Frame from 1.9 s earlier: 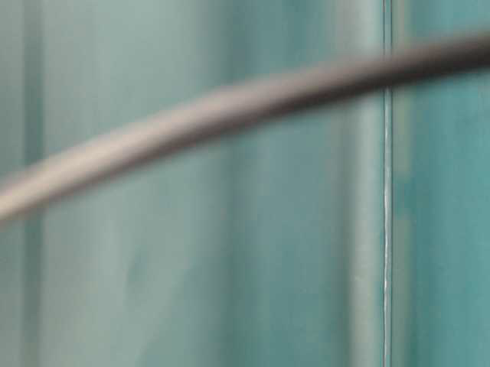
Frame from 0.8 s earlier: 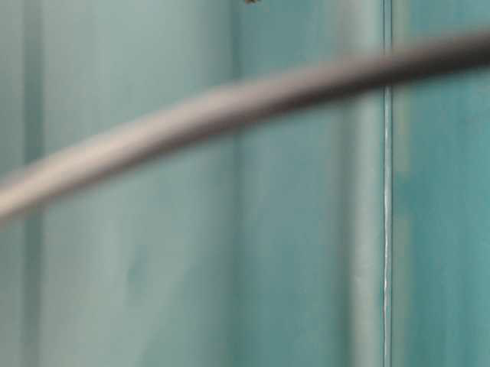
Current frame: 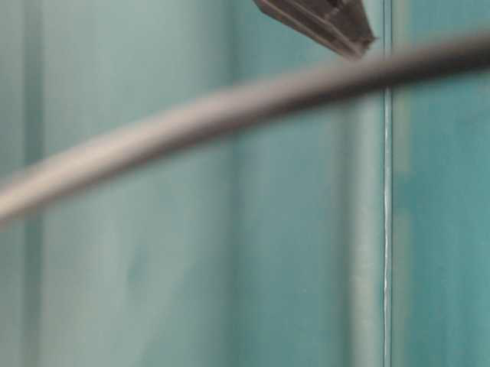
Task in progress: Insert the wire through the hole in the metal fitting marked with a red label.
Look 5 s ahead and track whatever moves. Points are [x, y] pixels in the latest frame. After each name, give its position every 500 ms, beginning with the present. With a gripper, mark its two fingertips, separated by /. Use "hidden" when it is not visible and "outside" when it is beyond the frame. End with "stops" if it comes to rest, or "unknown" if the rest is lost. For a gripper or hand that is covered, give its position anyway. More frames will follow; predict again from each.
short thin white wire: hidden hidden hidden hidden hidden hidden hidden hidden [481, 108] [429, 92] [386, 50]
right gripper: [356, 58]/[372, 43] [412, 66]/[425, 53] [468, 75]/[478, 63] outside outside outside outside outside [468, 69]/[482, 58] [420, 52]/[437, 42] [385, 8]/[398, 6]
left gripper: outside outside outside outside outside outside outside outside [329, 365]/[338, 365] [292, 352]/[302, 354] outside

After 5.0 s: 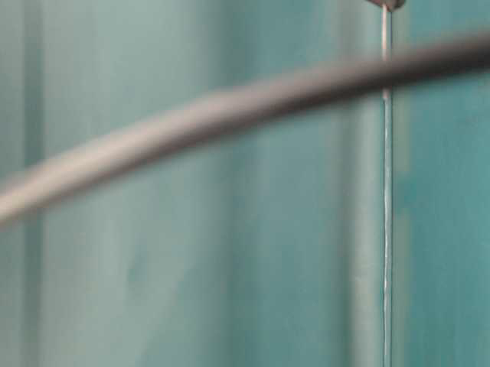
short thin white wire: [385, 50] [405, 47] hidden hidden hidden hidden hidden hidden hidden hidden hidden

